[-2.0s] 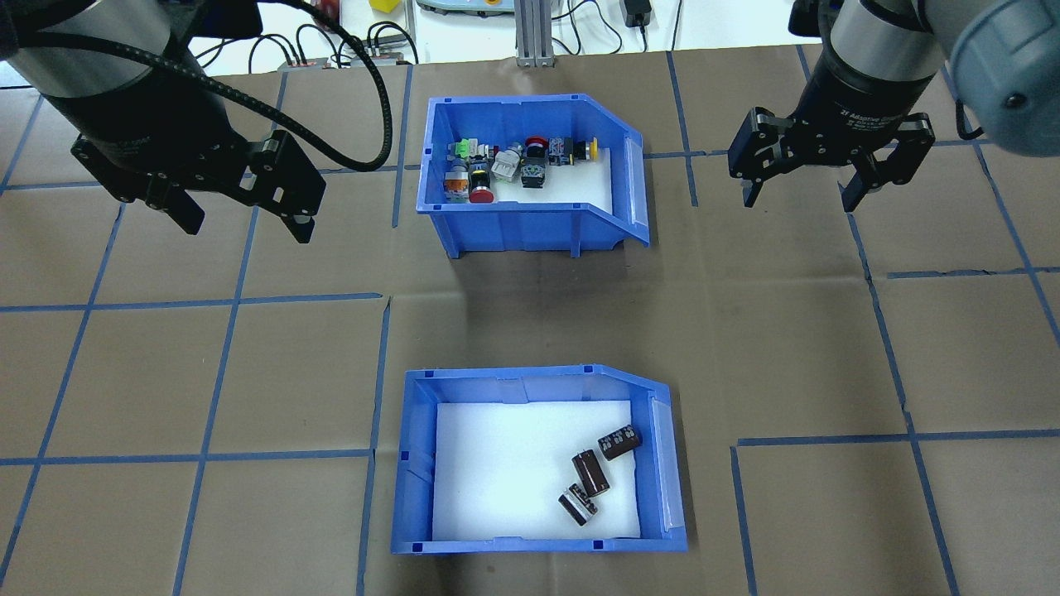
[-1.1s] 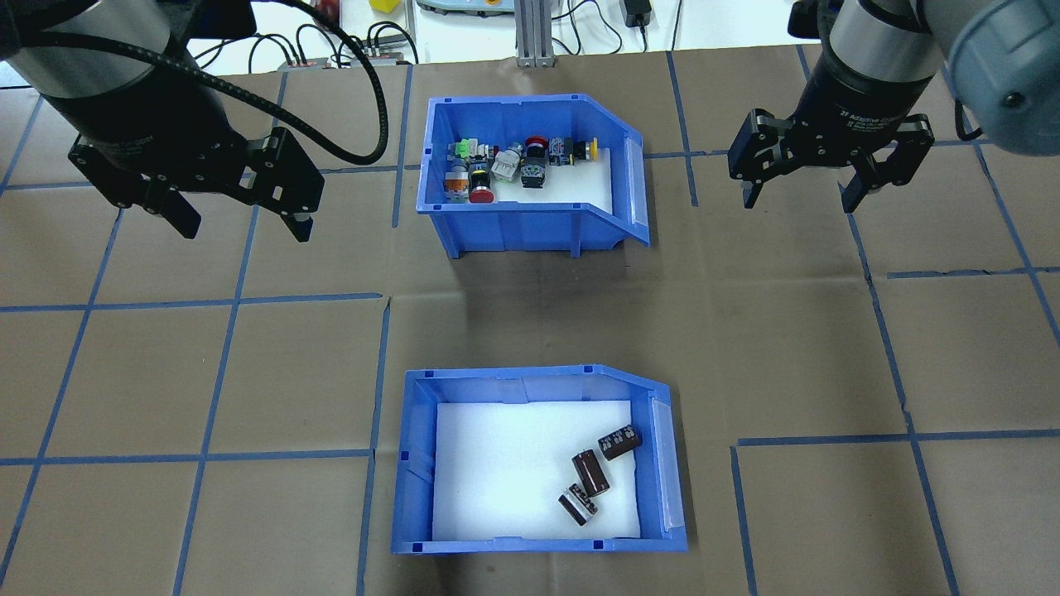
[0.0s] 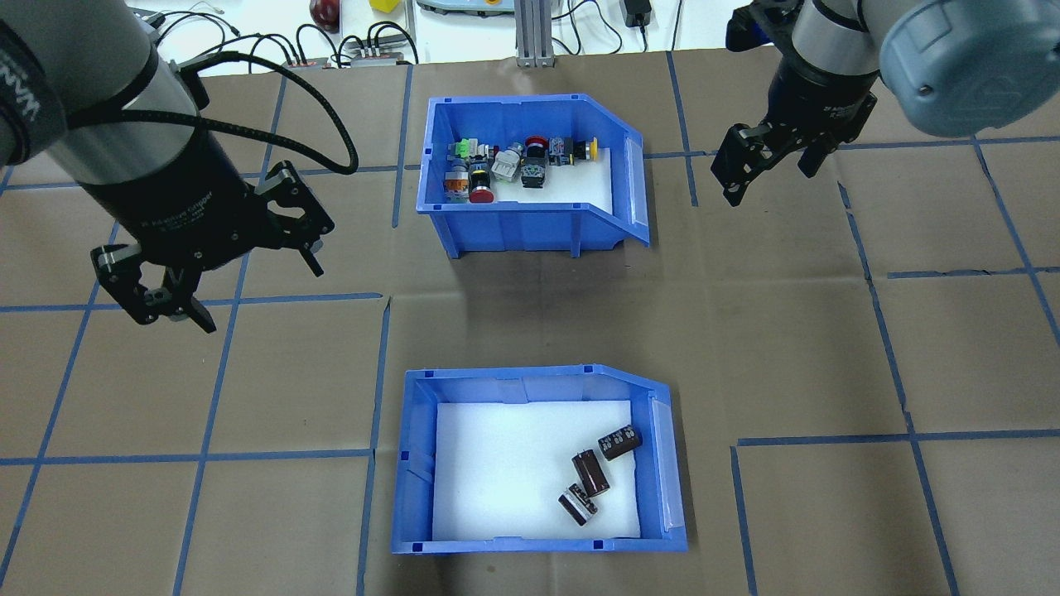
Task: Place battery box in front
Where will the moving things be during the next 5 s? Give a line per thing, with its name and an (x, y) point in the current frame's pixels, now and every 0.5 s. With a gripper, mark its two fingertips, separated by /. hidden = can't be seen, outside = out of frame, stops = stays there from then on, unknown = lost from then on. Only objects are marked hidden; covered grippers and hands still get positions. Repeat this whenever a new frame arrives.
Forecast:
blue bin with black batteries: (537, 460) (537, 460) (537, 460) (537, 460) (537, 460) (537, 460) (537, 460) (537, 460) (537, 460) (540, 456) (513, 407)
blue bin with colorful push buttons: (533, 175) (533, 175) (533, 175) (533, 175) (533, 175) (533, 175) (534, 175) (535, 172) (566, 137) (677, 106) (773, 126)
robot's left gripper: (213, 316)/(311, 269) (244, 464)/(312, 375) (333, 556)/(363, 454) (408, 588)/(423, 486) outside/(466, 504) (477, 594)/(477, 504) (481, 581)/(480, 494) (499, 571)/(497, 510) (503, 548)/(503, 547) (506, 543)/(506, 543) (494, 506)/(494, 506)
robot's right gripper: (733, 198)/(805, 173) (678, 172)/(726, 127) (560, 158)/(588, 106) (503, 193)/(513, 139) (492, 234)/(494, 182) (506, 251)/(507, 203) (506, 231)/(506, 219) (508, 215)/(508, 211) (538, 176)/(539, 171) (648, 141)/(649, 136) (760, 160)/(759, 154)

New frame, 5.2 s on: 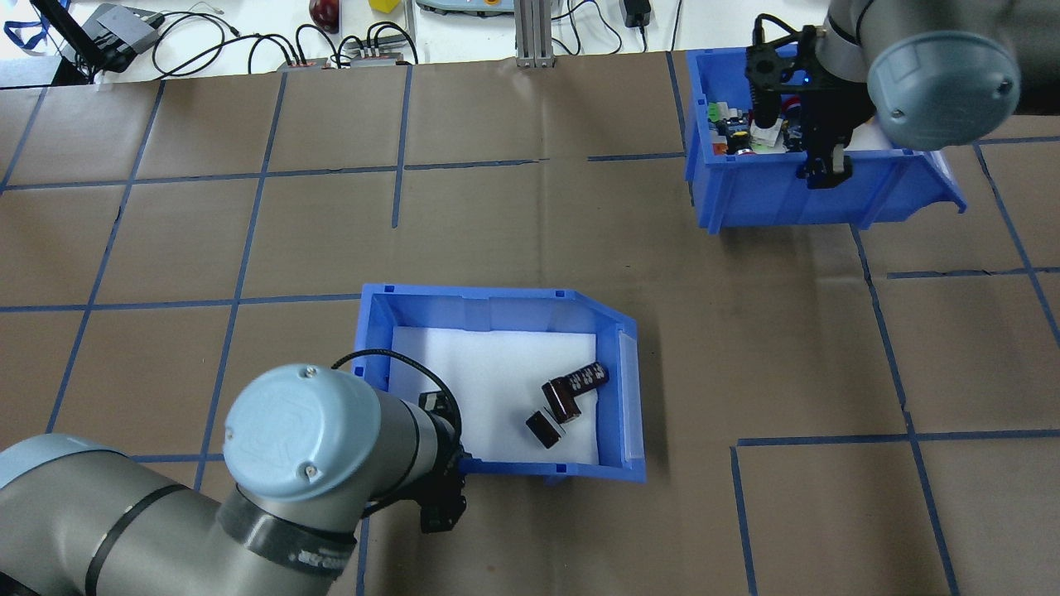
blue bin with black batteries: (499, 382) (444, 300) (466, 218) (514, 170) (555, 156) (557, 163) (555, 171) stops
blue bin with colorful push buttons: (818, 137) (853, 176) (863, 202) (863, 219) (859, 232) (848, 277) (827, 303) (775, 326) (700, 351) (646, 372) (617, 385)
robot's left gripper: (462, 466)/(462, 466) (404, 374)/(404, 374) (429, 265)/(429, 265) (499, 216)/(499, 216) (534, 204)/(533, 198) (536, 220)/(531, 186) (531, 229)/(523, 186) (516, 220)/(508, 171) (421, 227)/(447, 165) (296, 230)/(365, 181) (238, 243)/(327, 230)
robot's right gripper: (805, 179)/(804, 173) (855, 225)/(853, 219) (865, 256)/(864, 250) (865, 267)/(863, 261) (861, 284)/(859, 278) (851, 333)/(849, 327) (837, 360)/(835, 353) (762, 392)/(761, 385) (677, 427)/(677, 418) (625, 458)/(625, 449) (593, 471)/(592, 454)

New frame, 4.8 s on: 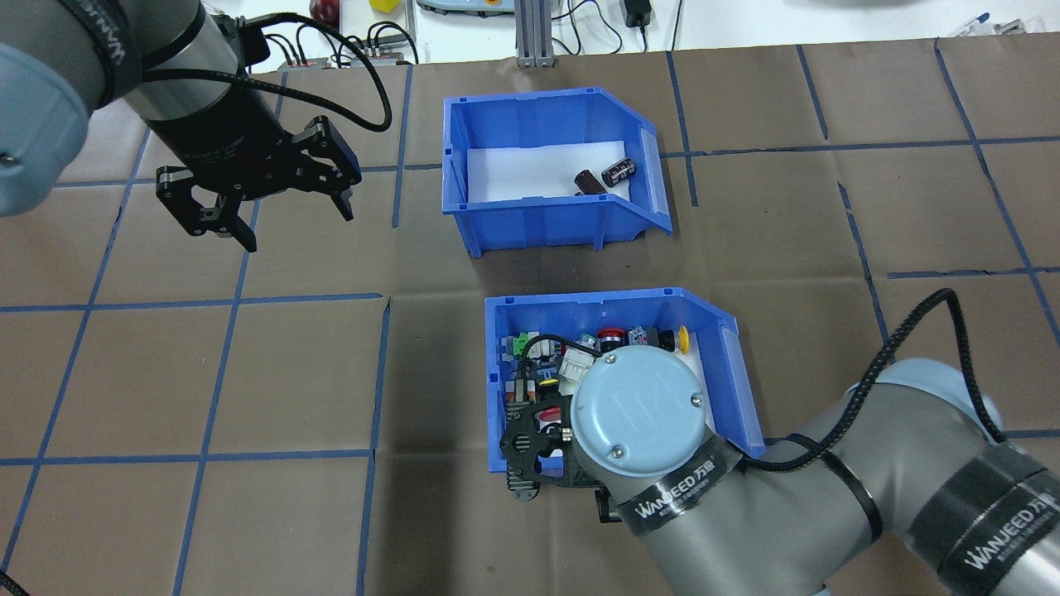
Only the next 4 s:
robot's left gripper: (256, 241)/(344, 215) (211, 247)/(298, 249) (183, 250)/(274, 258) (177, 253)/(268, 262) stops
robot's right gripper: (600, 467)/(600, 455) (591, 476)/(590, 450) (589, 503)/(590, 423) (590, 486)/(592, 404) (635, 388)/(650, 308) (744, 285)/(788, 224) (756, 220)/(838, 197) (741, 168)/(829, 166) (740, 171)/(828, 170)

